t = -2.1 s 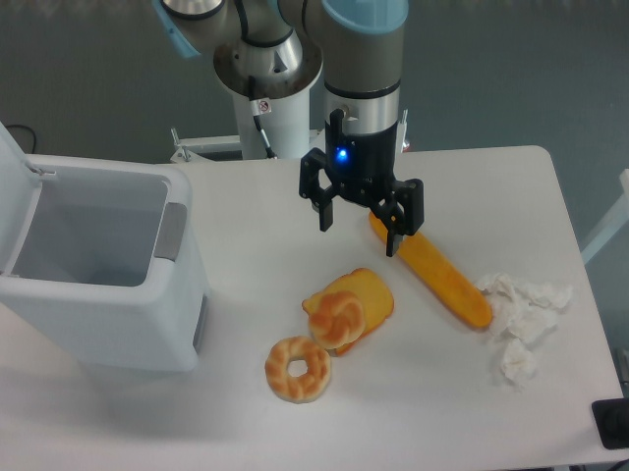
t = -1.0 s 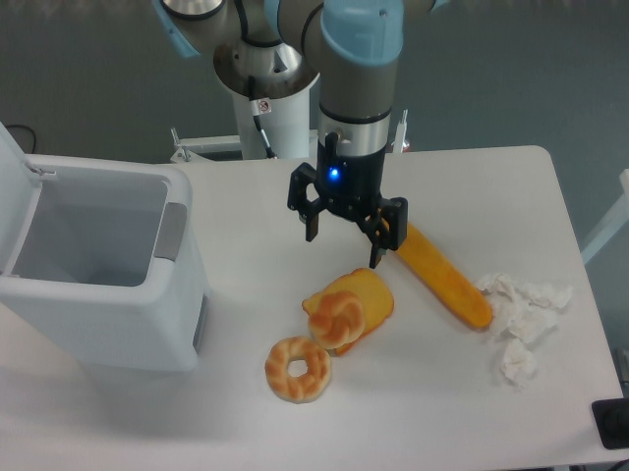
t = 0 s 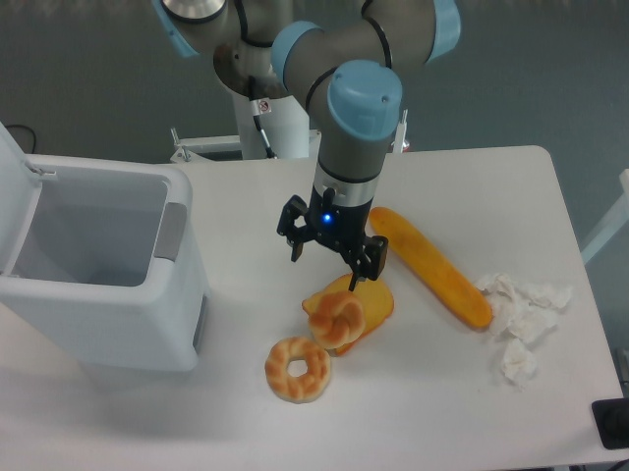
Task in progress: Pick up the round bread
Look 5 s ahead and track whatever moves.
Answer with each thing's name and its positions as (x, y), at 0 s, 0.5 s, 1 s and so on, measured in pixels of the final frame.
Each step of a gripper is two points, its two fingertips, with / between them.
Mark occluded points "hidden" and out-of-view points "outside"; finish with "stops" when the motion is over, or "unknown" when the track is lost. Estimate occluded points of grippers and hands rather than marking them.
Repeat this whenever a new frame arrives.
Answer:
gripper: (351, 286)/(298, 259) (345, 290)/(296, 263) (357, 292)/(310, 267) (352, 299)/(307, 274) (359, 309)/(314, 284) (365, 310)/(319, 285) (364, 311)/(318, 286) (363, 312)/(317, 290) (366, 316)/(320, 294) (376, 313)/(329, 292) (369, 314)/(323, 292)

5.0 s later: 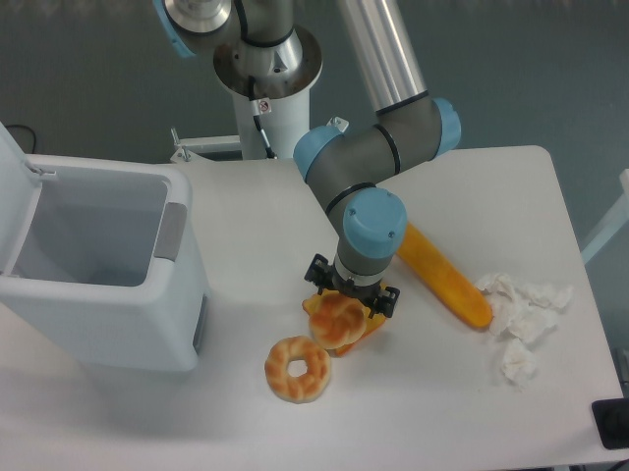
round knotted bread roll: (336, 319) (336, 319) (336, 319) (336, 319) (336, 321) (342, 323) (350, 325) (351, 309) (323, 274) (319, 263) (318, 256)
gripper: (369, 314)/(323, 292) (368, 313)/(322, 291) (370, 312)/(324, 290) (366, 312)/(328, 294) (356, 309)/(338, 301) (354, 308)/(344, 303) (368, 309)/(357, 304) (375, 294)/(365, 287) (345, 261)/(334, 254) (342, 243)/(331, 236) (344, 244)/(332, 236)

